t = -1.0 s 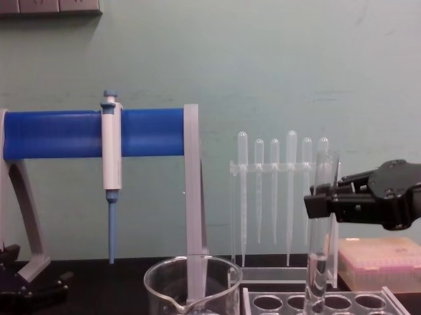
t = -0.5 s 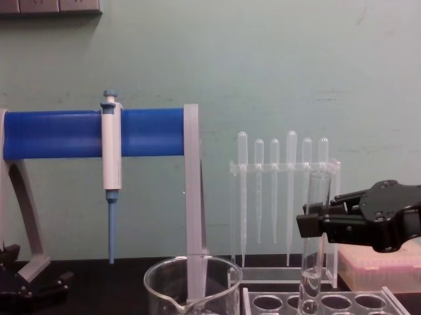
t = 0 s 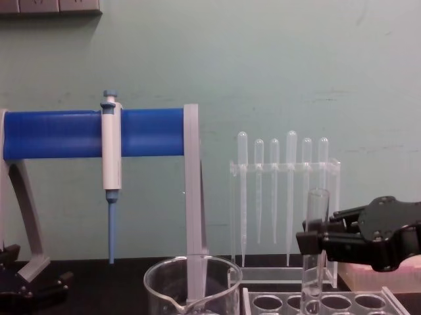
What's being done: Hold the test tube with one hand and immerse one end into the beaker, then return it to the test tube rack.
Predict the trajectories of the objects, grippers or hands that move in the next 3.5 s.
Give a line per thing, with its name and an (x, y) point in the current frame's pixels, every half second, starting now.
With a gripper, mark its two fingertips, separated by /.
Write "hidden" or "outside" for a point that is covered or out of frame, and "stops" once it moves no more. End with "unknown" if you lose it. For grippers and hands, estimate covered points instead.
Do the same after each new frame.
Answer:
glass test tube: (313, 274) (314, 276) (318, 292) (320, 295) stops
robot's right gripper: (304, 245)/(309, 235) (305, 245)/(309, 236) (298, 252)/(310, 228) (300, 196)/(324, 167) (347, 144)/(390, 131) (386, 195)/outside (382, 210)/outside (382, 208)/outside

